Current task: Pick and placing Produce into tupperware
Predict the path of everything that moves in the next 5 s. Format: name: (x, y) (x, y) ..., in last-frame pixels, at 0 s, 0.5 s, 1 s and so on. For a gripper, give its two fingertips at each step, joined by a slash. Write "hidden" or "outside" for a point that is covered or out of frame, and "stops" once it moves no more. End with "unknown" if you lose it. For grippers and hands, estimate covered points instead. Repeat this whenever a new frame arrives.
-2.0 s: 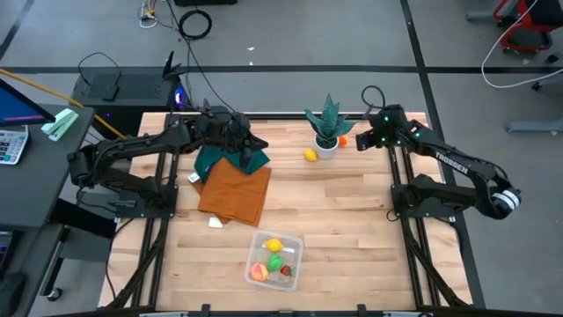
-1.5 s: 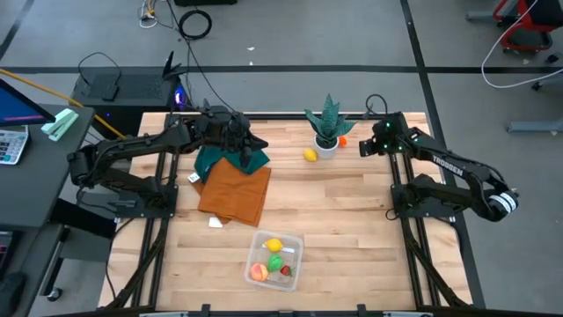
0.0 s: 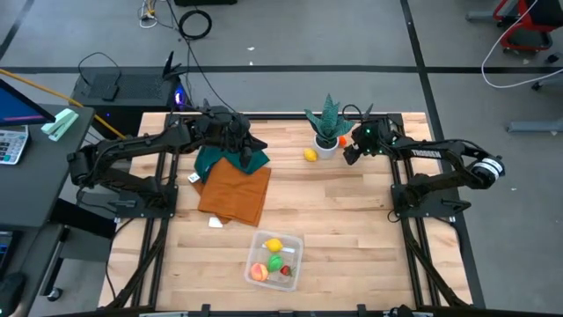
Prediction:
robot's right gripper: (344, 148)/(353, 141) (341, 143)/(350, 137) (339, 146)/(348, 140) (339, 144)/(347, 139) (337, 142)/(345, 136) (336, 143)/(343, 139) (337, 143)/(342, 139) (339, 141)/(342, 140) (340, 139)/(341, 138) (341, 137)/(341, 137) (346, 130)/(348, 130)

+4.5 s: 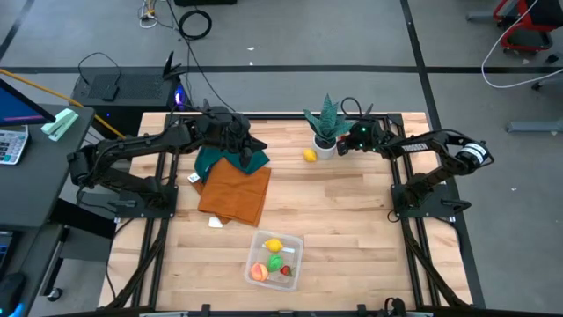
robot's right gripper: (341, 137)/(341, 137) (346, 130)/(348, 130) (348, 118)/(356, 118) (352, 107)/(360, 106) (343, 112)/(351, 111) (343, 121)/(351, 120) (339, 127)/(347, 125) (340, 131)/(348, 129) (341, 129)/(345, 128) (346, 121)/(351, 120) (354, 105)/(359, 104)

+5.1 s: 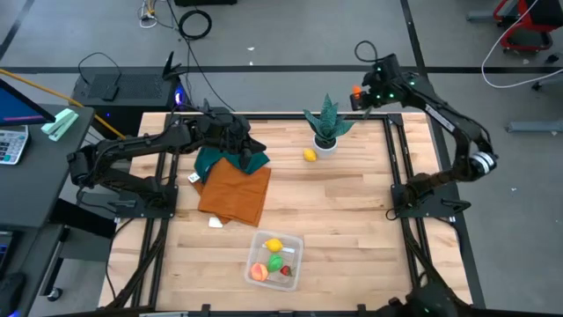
orange toy carrot: (358, 92) (351, 87) (337, 96) (316, 138) (311, 187) (311, 226) (302, 246) (293, 246) (284, 246) (279, 248) (279, 252)
robot's left gripper: (266, 147)/(266, 148) (267, 152)/(268, 152) (268, 154)/(268, 155) (268, 154)/(268, 155) (268, 154)/(268, 155) (269, 158)/(269, 158) (270, 163)/(270, 164) stops
robot's right gripper: (357, 102)/(362, 101) (355, 87)/(360, 85) (334, 99)/(337, 95) (312, 140)/(314, 134) (308, 190)/(310, 184) (313, 232)/(315, 226) (295, 250)/(298, 245) (276, 246)/(279, 241) (278, 251)/(279, 245) (278, 251)/(280, 245) (275, 254)/(277, 244)

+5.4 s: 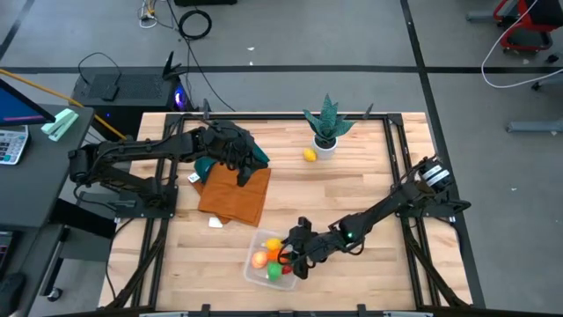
robot's left gripper: (268, 165)/(268, 166) (268, 165)/(268, 166) (266, 167)/(266, 168) (265, 167)/(265, 169) (260, 171)/(260, 172) (258, 173)/(258, 173) (257, 174)/(257, 174) stops
robot's right gripper: (278, 254)/(280, 244) (307, 207)/(312, 199) (330, 209)/(336, 203) (307, 197)/(317, 191) (299, 179)/(314, 176) (286, 176)/(302, 173) (284, 173)/(301, 170) (288, 167)/(306, 166) (277, 166)/(295, 163) (281, 164)/(299, 163) (283, 165)/(299, 163)

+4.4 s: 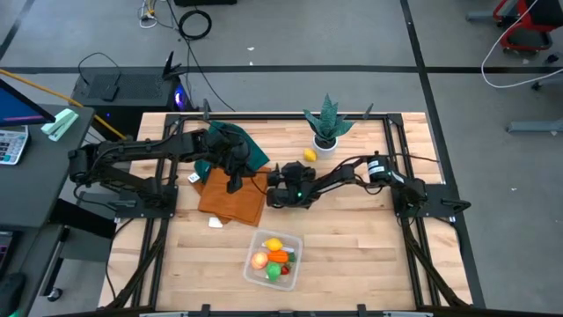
robot's right gripper: (280, 165)/(298, 163) (283, 164)/(299, 163) (283, 165)/(300, 164) (289, 171)/(306, 170) (292, 165)/(309, 166) (293, 162)/(309, 163) (293, 162)/(308, 163) (295, 162)/(307, 162) (294, 161)/(307, 162) (292, 154)/(307, 156) (295, 154)/(306, 156)

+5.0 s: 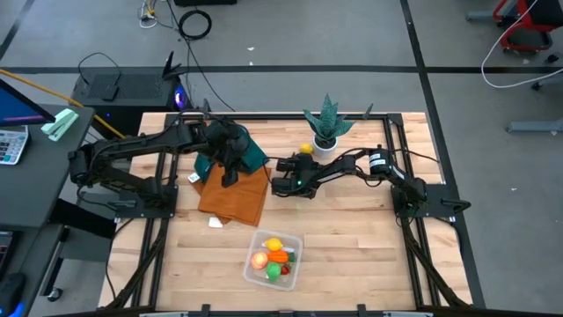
robot's left gripper: (249, 168)/(249, 170) (249, 168)/(249, 170) (249, 169)/(249, 170) (249, 169)/(249, 171) (248, 163)/(249, 166) (255, 158)/(257, 164) (271, 153)/(275, 161) (283, 151)/(287, 159) (299, 153)/(303, 162) (296, 154)/(304, 166) (293, 151)/(304, 165)
robot's right gripper: (295, 154)/(306, 156) (296, 156)/(302, 157) (295, 165)/(296, 165) (289, 174)/(296, 173) (292, 186)/(303, 184) (311, 197)/(322, 194) (335, 202)/(346, 201) (353, 189)/(361, 188) (358, 186)/(365, 185) (357, 190)/(365, 189) (356, 191)/(365, 189)

